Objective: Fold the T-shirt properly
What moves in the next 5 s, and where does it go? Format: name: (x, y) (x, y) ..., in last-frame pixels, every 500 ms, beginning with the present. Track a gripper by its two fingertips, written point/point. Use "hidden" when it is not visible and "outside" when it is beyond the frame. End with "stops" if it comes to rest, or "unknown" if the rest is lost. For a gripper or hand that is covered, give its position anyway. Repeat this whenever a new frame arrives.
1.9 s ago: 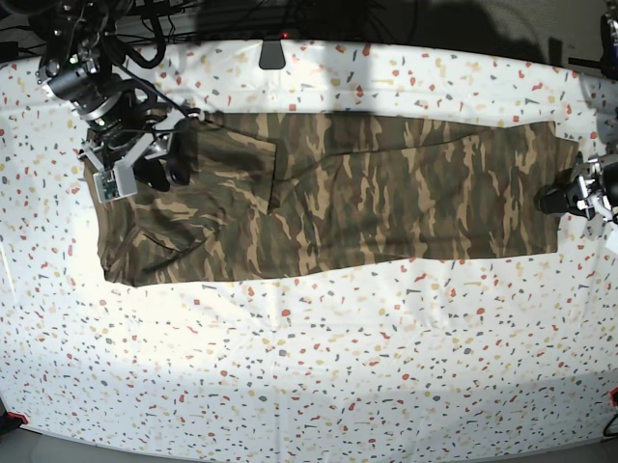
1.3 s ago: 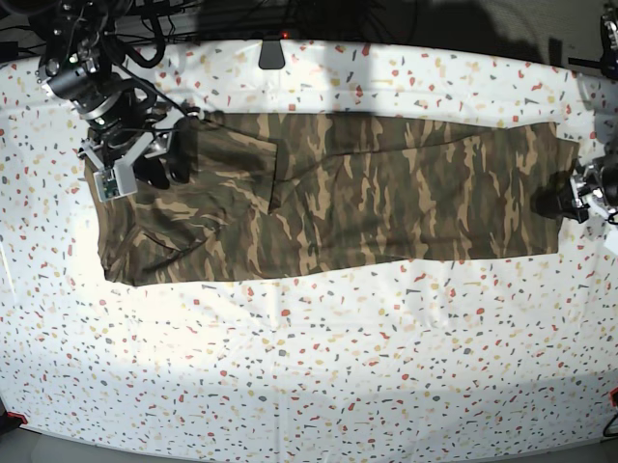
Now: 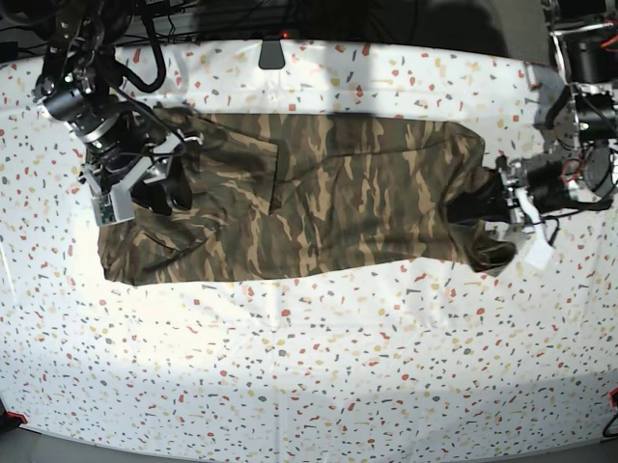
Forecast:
camouflage T-shirt: (293, 196) (271, 196) (261, 195) (258, 195) (258, 195) (258, 195) (258, 195) (262, 195) (286, 197) (318, 201) (351, 205)
robot's left gripper: (449, 210)/(449, 210) (381, 193)/(380, 193) (335, 193)/(335, 193) (321, 208)/(312, 206) (342, 281)/(337, 276) (345, 310)/(340, 305) (388, 323)/(367, 314) (478, 336)/(451, 321) (464, 215)/(439, 199) (484, 206)/(456, 197) (480, 179)/(453, 169)
robot's right gripper: (197, 214)/(180, 221) (196, 215)/(180, 223) (196, 215)/(179, 223) (196, 215)/(179, 223) (163, 239)/(136, 248) (55, 212)/(30, 209) (71, 211)/(53, 204) (142, 214)/(122, 212) (159, 211)/(158, 211) (235, 265)/(234, 265) (369, 250)/(368, 251)

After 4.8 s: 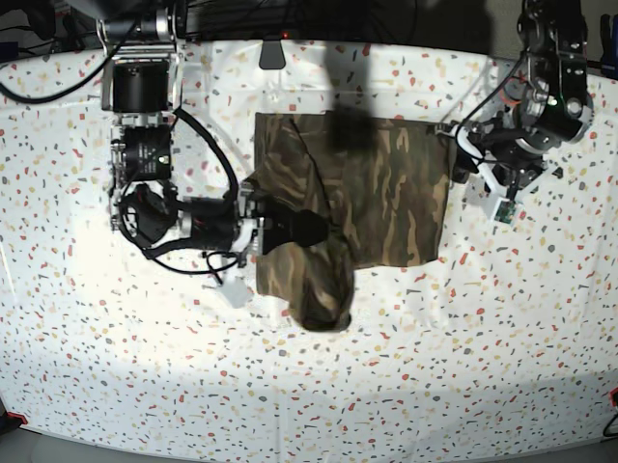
camouflage T-shirt: (346, 205) (359, 203) (371, 201) (376, 198) (376, 193) (376, 191) (376, 193) (379, 200) (378, 201) (374, 208) (374, 208)
robot's left gripper: (481, 187)/(454, 177) (478, 177)/(452, 167) (485, 161)/(459, 151) (506, 151)/(480, 140) (518, 154)/(492, 143) (477, 188)/(445, 176) (416, 140)/(390, 128) (453, 195)/(429, 183) (449, 220)/(425, 210) (447, 234)/(422, 224) (452, 262)/(423, 247)
robot's right gripper: (318, 248)/(317, 249) (414, 260)/(413, 260) (419, 258)/(407, 264) (498, 236)/(489, 245) (483, 288)/(471, 297) (452, 337)/(437, 351) (373, 297)/(360, 307) (339, 236)/(327, 244) (352, 185)/(341, 195) (305, 262)/(291, 269) (214, 285)/(198, 292)

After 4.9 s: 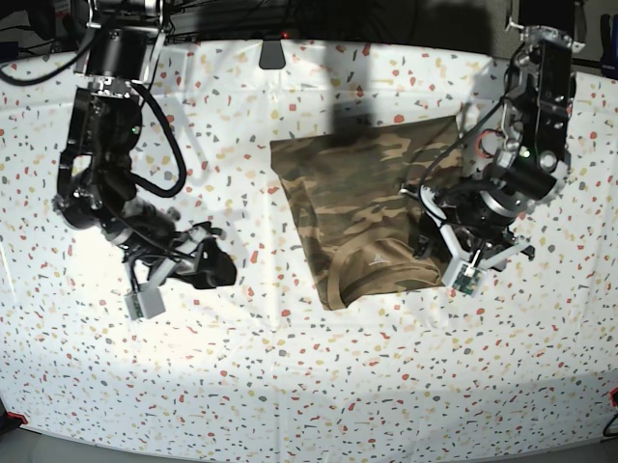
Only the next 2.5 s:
robot's left gripper: (445, 264)/(417, 250) (550, 170)/(520, 161) (520, 9)/outside outside outside outside
robot's right gripper: (239, 287)/(224, 293) (179, 188)/(163, 197) (165, 24)/(151, 30) outside outside (211, 10)/(198, 14)

